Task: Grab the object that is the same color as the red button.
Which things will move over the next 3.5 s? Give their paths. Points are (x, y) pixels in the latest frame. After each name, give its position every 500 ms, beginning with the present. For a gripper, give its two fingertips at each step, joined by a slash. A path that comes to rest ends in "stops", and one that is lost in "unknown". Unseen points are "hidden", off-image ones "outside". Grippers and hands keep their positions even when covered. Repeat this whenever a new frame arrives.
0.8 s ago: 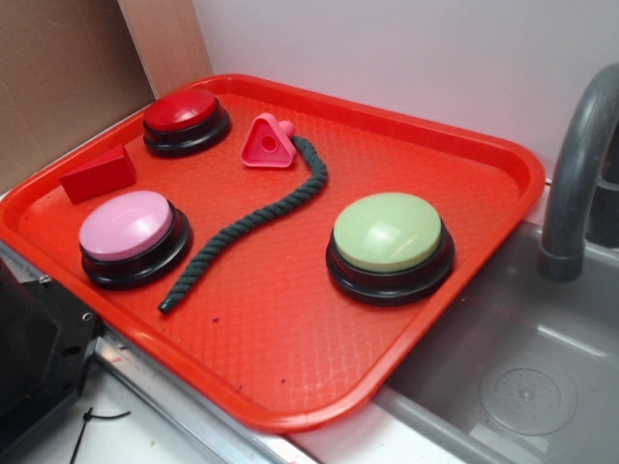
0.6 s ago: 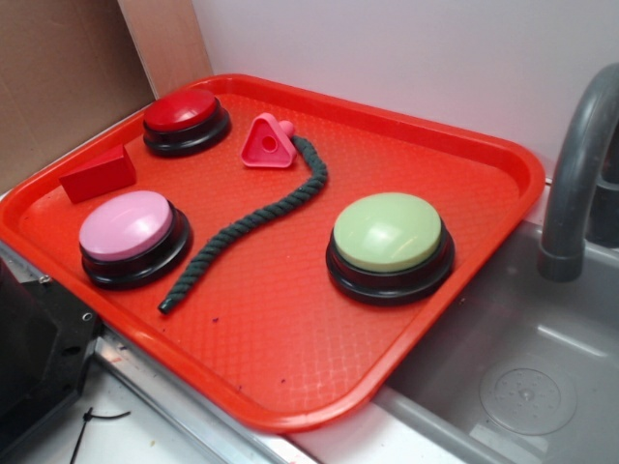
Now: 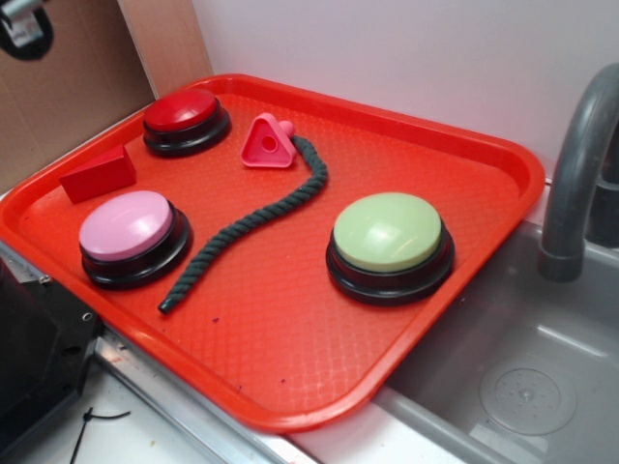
red triangular block: (100, 175) (100, 175) (100, 175) (100, 175) (100, 173) (100, 169) (101, 165) (102, 161)
robot's right gripper: (1, 19)/(41, 38) (47, 74)/(96, 90) (61, 106)/(112, 118) (64, 141)/(115, 155) (79, 168)/(131, 184) (85, 175)/(136, 189) (100, 178)/(129, 186) (104, 153)/(134, 160)

